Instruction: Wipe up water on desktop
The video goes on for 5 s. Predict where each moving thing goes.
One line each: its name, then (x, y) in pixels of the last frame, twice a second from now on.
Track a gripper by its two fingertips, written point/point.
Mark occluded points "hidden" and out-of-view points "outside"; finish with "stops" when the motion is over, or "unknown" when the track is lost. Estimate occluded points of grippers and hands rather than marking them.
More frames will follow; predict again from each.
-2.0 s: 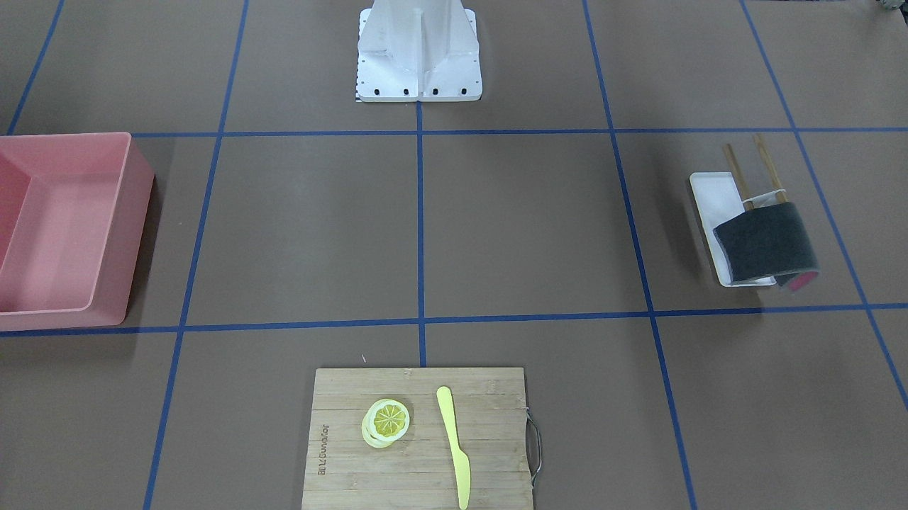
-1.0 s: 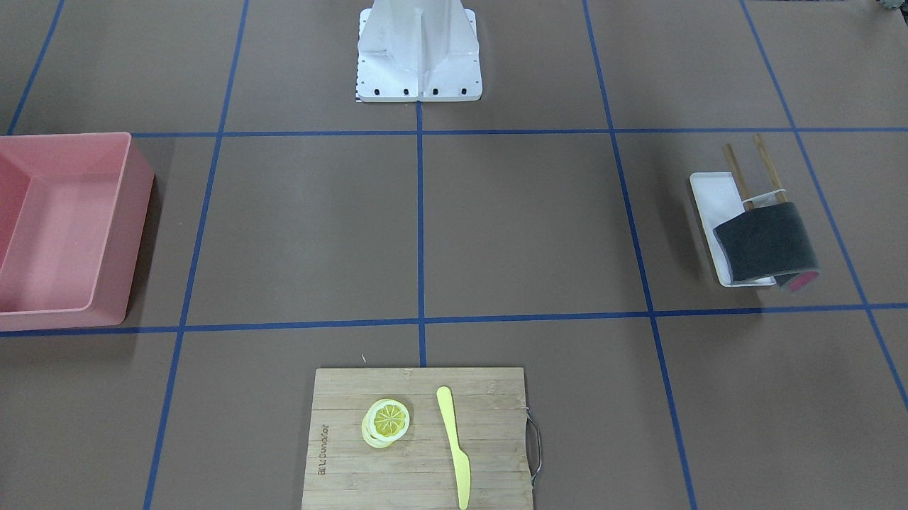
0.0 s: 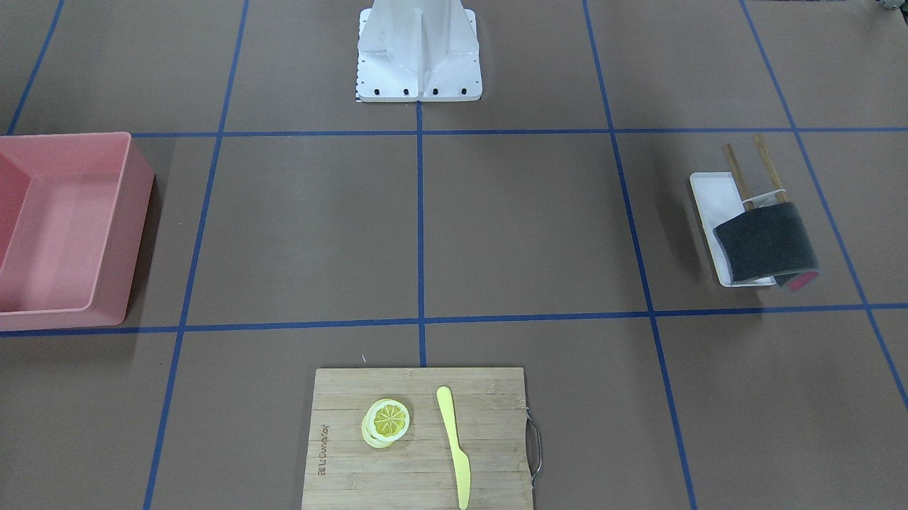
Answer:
robot's left gripper: outside outside outside (904, 247)/(868, 251) (844, 253)/(813, 257) (824, 253)/(800, 255) (811, 252)/(801, 252) (806, 244)/(797, 244) (807, 240)/(797, 241) (811, 240)/(801, 240) (815, 239)/(804, 239)

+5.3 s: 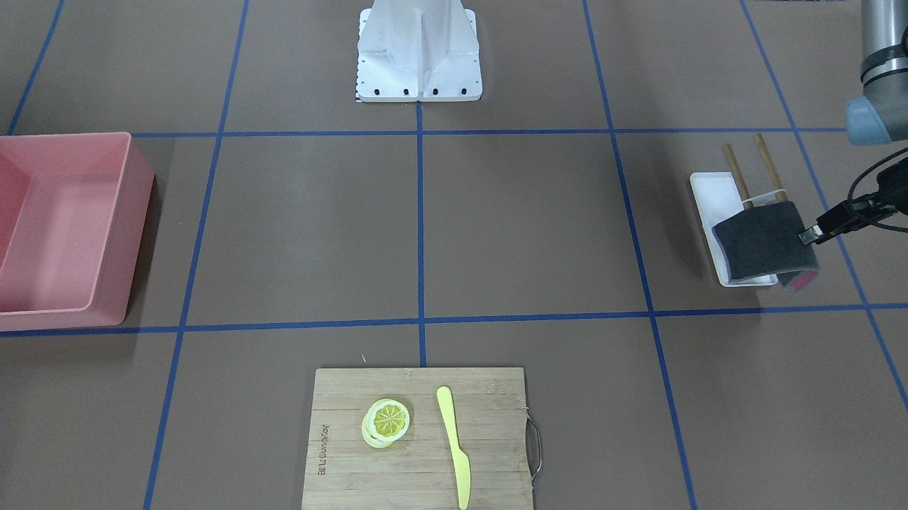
dark grey cloth: (768, 245) (768, 245) (768, 245) (771, 244) (780, 240) (789, 237) (808, 236) (833, 240) (805, 262) (718, 282) (630, 302)
robot's left gripper: (816, 238)/(803, 239) (814, 238)/(801, 239) (811, 239)/(802, 240) (810, 239)/(803, 239) (806, 238)/(805, 238) (818, 232)/(818, 232) (857, 217)/(856, 217) (875, 230)/(875, 230) (860, 254)/(860, 254) (751, 285)/(751, 286) (655, 295)/(655, 296)
robot's right gripper: outside outside outside outside outside outside outside outside (8, 244)/outside (170, 248)/(106, 287) (262, 235)/(208, 276)

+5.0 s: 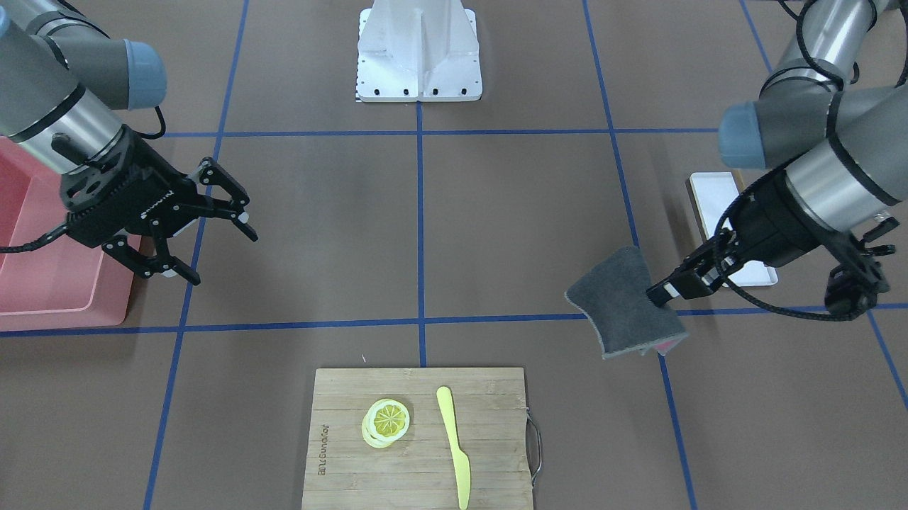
dark grey cloth: (626, 303) (547, 289) (468, 275) (400, 262) (400, 263) (400, 264) (396, 265) (362, 272) (302, 289) (241, 306) (223, 303)
robot's left gripper: (651, 295)/(651, 296) (563, 292)/(562, 292) (473, 274)/(472, 274) (411, 249)/(410, 250) (404, 249)/(404, 250) (407, 251)/(406, 252) (406, 250)/(403, 253) (436, 237)/(406, 268) (549, 240)/(503, 251) (619, 239)/(567, 249) (692, 238)/(643, 253)
robot's right gripper: (265, 234)/(213, 275) (343, 217)/(295, 259) (385, 215)/(337, 256) (403, 209)/(357, 249) (404, 212)/(366, 245) (393, 227)/(383, 236) (388, 231)/(387, 232) (378, 235)/(377, 236) (324, 252)/(323, 253) (242, 276)/(240, 277) (201, 277)/(200, 278)

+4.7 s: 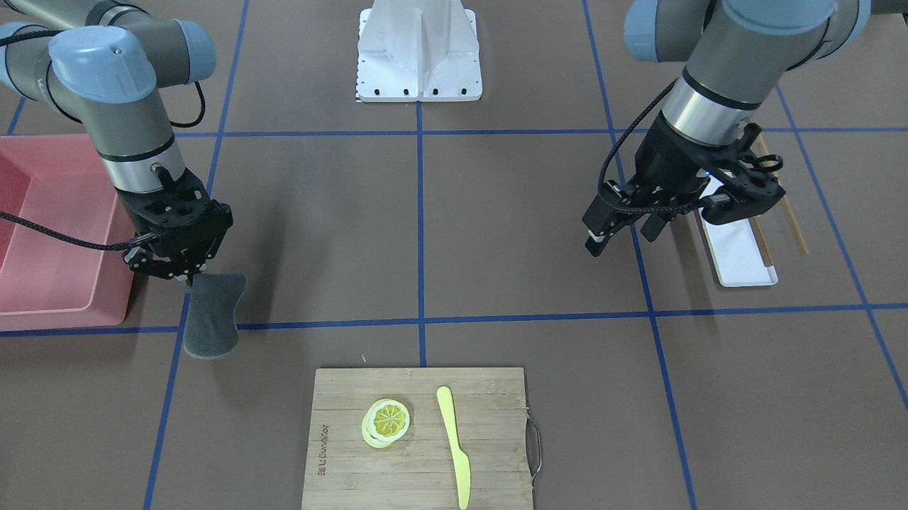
dark grey cloth: (213, 315) (233, 293) (252, 271) (292, 232) (309, 219) (320, 211) (332, 203) (284, 243) (252, 271) (273, 258) (294, 244)
robot's left gripper: (645, 236)/(593, 248) (731, 241)/(681, 255) (816, 245)/(758, 258) (905, 244)/(840, 258) outside/(890, 258) stops
robot's right gripper: (213, 280)/(212, 281) (209, 269)/(208, 270) (259, 240)/(258, 241) (305, 199)/(305, 199) (343, 153)/(342, 154) (349, 139)/(348, 139) (306, 196)/(305, 197) (251, 243)/(250, 244) (203, 272)/(202, 273) (221, 267)/(220, 267) (270, 213)/(269, 214)

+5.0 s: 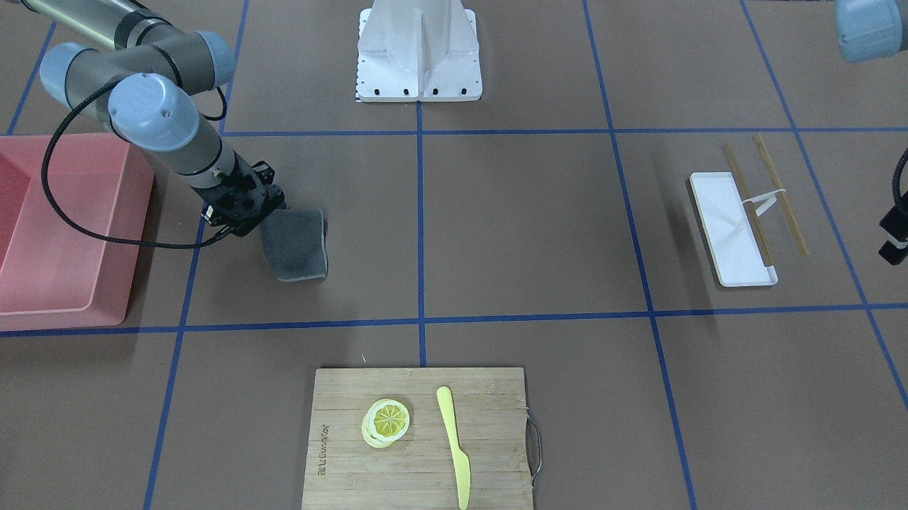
dark grey cloth: (295, 244) (285, 207) (277, 190) (273, 225) (269, 260) (235, 276) (159, 264) (82, 251) (70, 248) stops
robot's right gripper: (271, 210)/(270, 210) (261, 154)/(260, 155) (249, 164)/(249, 165) (253, 209)/(252, 210) (248, 250)/(247, 251) (216, 285)/(215, 286) (182, 286)/(180, 287) (79, 224)/(77, 224) (7, 177)/(6, 177) (2, 166)/outside (13, 164)/outside

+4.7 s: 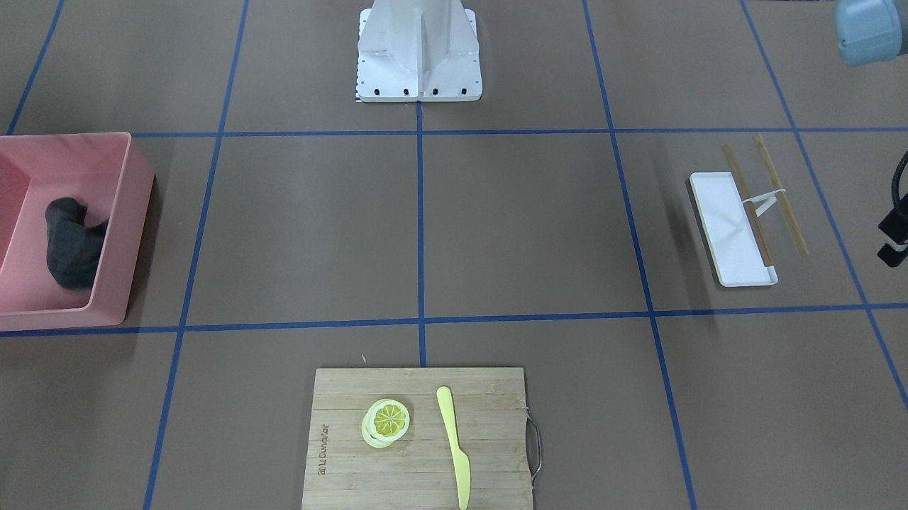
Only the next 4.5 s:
robot's left gripper: outside/(889, 261) outside/(891, 257) outside outside outside outside outside stops
robot's right gripper: (13, 162)/outside outside outside outside outside outside stops

